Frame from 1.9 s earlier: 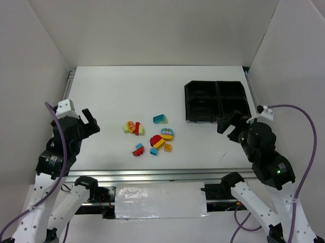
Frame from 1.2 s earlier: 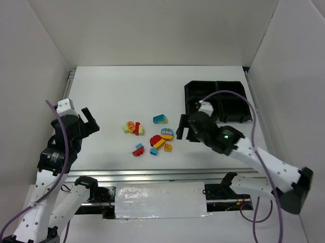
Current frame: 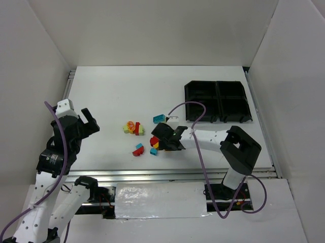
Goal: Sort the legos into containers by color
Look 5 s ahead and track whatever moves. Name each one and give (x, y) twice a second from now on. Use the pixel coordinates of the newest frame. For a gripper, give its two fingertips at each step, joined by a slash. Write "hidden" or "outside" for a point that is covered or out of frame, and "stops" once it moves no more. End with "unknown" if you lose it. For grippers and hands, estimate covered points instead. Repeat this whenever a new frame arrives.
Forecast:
small square yellow brick: (168, 148) hidden hidden (207, 94) hidden (210, 95) stops
curved yellow brick: hidden hidden (167, 137) (167, 137) (167, 137) (167, 137) (167, 137) (167, 136) (175, 125) (181, 121) (183, 124)
robot's left gripper: (75, 127)/(95, 119) (76, 127)/(95, 119) (77, 127)/(96, 120) (83, 127)/(102, 122) (86, 126)/(106, 122) (90, 126)/(109, 122) (90, 126)/(109, 123) (91, 126)/(110, 123) (122, 125)/(135, 125) (168, 127)/(179, 133) (176, 120)/(187, 126)
robot's right gripper: (163, 146)/(175, 146) (168, 147)/(174, 147) (193, 101)/(199, 103) (203, 86)/(210, 88) (190, 87)/(207, 91) (161, 127)/(179, 127) (161, 131)/(177, 132) (163, 130)/(174, 131) (171, 108)/(183, 115) (183, 110)/(193, 120) (183, 112)/(193, 121)

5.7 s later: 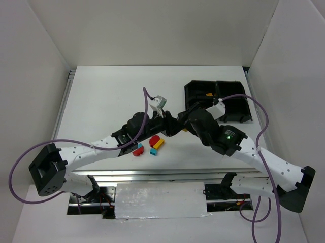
rounded teal printed brick: hidden hidden (173, 134) (169, 150) (169, 152) (172, 147) (188, 128) (228, 90) (232, 88) (226, 92) hidden
curved yellow brick: (185, 128) (178, 128) (168, 138) (162, 153) (162, 154) (160, 153) (153, 147) (143, 139) (137, 138) (141, 134) (154, 118)
robot's left gripper: (181, 122)/(186, 124) (178, 120)/(184, 124) (168, 135)/(171, 143) (166, 149)/(166, 157) (166, 150)/(166, 159) (165, 149)/(166, 157) (155, 139)/(158, 147) (140, 133)/(147, 137) (135, 133)/(141, 138) (137, 131)/(144, 135) (148, 115)/(155, 118)
robot's right gripper: (180, 114)/(190, 122) (179, 113)/(193, 122) (180, 139)/(191, 127) (167, 155)/(169, 139) (167, 156)/(168, 142) (168, 154)/(168, 146) (180, 126)/(184, 122) (235, 86)/(240, 91) (234, 80)/(240, 87) (227, 74)/(237, 84) (178, 114)/(187, 112)

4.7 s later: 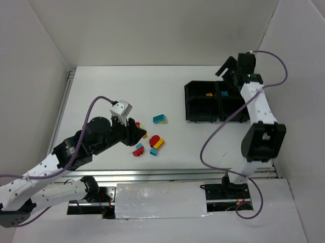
curved yellow brick: (143, 133) (163, 107) (190, 87) (200, 89) (196, 94) stops
robot's left gripper: (139, 127)/(146, 131) (155, 102)/(162, 104) (191, 78)/(198, 79) (199, 79)/(205, 80) (194, 81)/(207, 83) (126, 64)/(146, 59) (100, 129)/(119, 130) stops
robot's right gripper: (216, 74)/(227, 83) (194, 109)/(205, 111) (221, 121)/(231, 128) (220, 128)/(230, 134) (216, 129)/(226, 133) (185, 125)/(199, 131) (149, 124)/(164, 130) (149, 132)/(164, 138) (147, 134)/(163, 136) (148, 139)/(163, 136) (148, 141)/(161, 135)

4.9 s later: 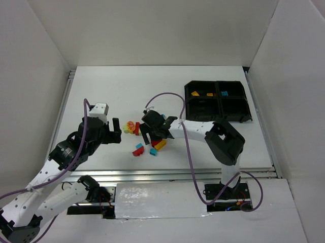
red flower-shaped brick: (156, 142) (157, 141) (158, 140) hidden (183, 122) (182, 123) (184, 124) (181, 131) (170, 150) (166, 155) (165, 156)
long yellow brick: (160, 145) (161, 144) (166, 139) (180, 124) (181, 126) (181, 128) (182, 130) (177, 137) (163, 155) (160, 159) (159, 160)
robot's left gripper: (102, 129)/(121, 130) (102, 129)/(121, 130) (104, 130)/(123, 131) (134, 132)/(147, 134) (169, 124)/(178, 129) (175, 123)/(182, 127) (177, 124)/(182, 126) (174, 129)/(178, 134) (163, 148)/(163, 155) (160, 153)/(159, 160) (160, 152)/(160, 160)
robot's right gripper: (147, 141)/(161, 135) (151, 143)/(162, 137) (159, 133)/(170, 130) (179, 112)/(190, 119) (181, 114)/(191, 123) (180, 115)/(190, 124) (180, 115)/(190, 125) (187, 116)/(201, 120) (177, 149)/(182, 134) (170, 152)/(172, 138) (164, 159)/(164, 153)

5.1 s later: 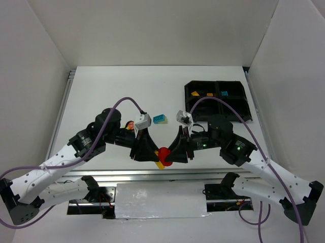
red flower-shaped brick: (165, 156) (176, 138) (217, 116) (231, 111) (229, 111) (226, 110) hidden hidden (226, 110) stops
long yellow brick: (159, 160) (155, 160) (148, 148) (148, 146) (150, 144) (155, 139) (164, 133) (169, 136) (165, 126) (183, 99) (204, 85)
robot's left gripper: (160, 152)/(160, 159) (155, 154)/(155, 162) (146, 138)/(151, 144) (146, 138)/(150, 144) (146, 140)/(151, 146) (151, 131)/(156, 136) (164, 127)/(167, 132) (169, 130)/(170, 135) (162, 113)/(171, 124) (122, 104)/(141, 105) (110, 123)/(129, 127)
robot's right gripper: (164, 158)/(164, 153) (174, 143)/(176, 138) (215, 104)/(221, 107) (233, 107)/(238, 111) (230, 100)/(239, 109) (183, 100)/(196, 103) (172, 148)/(168, 135) (167, 139)/(166, 135) (162, 134)/(162, 130) (189, 87)/(194, 90) (206, 84)/(211, 88)

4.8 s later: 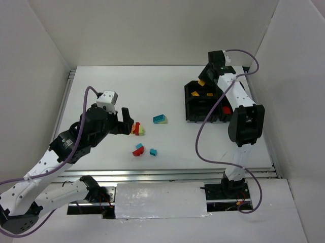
long yellow brick: (202, 82) (207, 88) (201, 94) stops
rectangular teal brick: (159, 118) (159, 118) (159, 118) (159, 118) (159, 118) (159, 118) (161, 117) (176, 111) (180, 121) (182, 128) (180, 127)
light green brick: (162, 121) (162, 121) (162, 121) (162, 121) (162, 121) (162, 121) (164, 121) (175, 118) (179, 128) (181, 136) (179, 133)
robot's left gripper: (114, 117)/(133, 120) (110, 123)/(129, 127) (109, 122)/(128, 126) (102, 121)/(122, 123) (105, 122)/(125, 124) (108, 124)/(127, 126) (109, 124)/(128, 127) (131, 124)/(146, 130) (168, 134)/(173, 146) (175, 130)/(178, 141) (182, 130)/(183, 139)
robot's right gripper: (202, 78)/(207, 82) (205, 83)/(213, 87) (195, 80)/(209, 87) (151, 108)/(166, 104) (157, 123)/(169, 114) (156, 122)/(165, 111) (158, 123)/(162, 119) (175, 111)/(180, 110) (181, 126)/(182, 125) (182, 131)/(182, 128) (180, 129)/(180, 126)

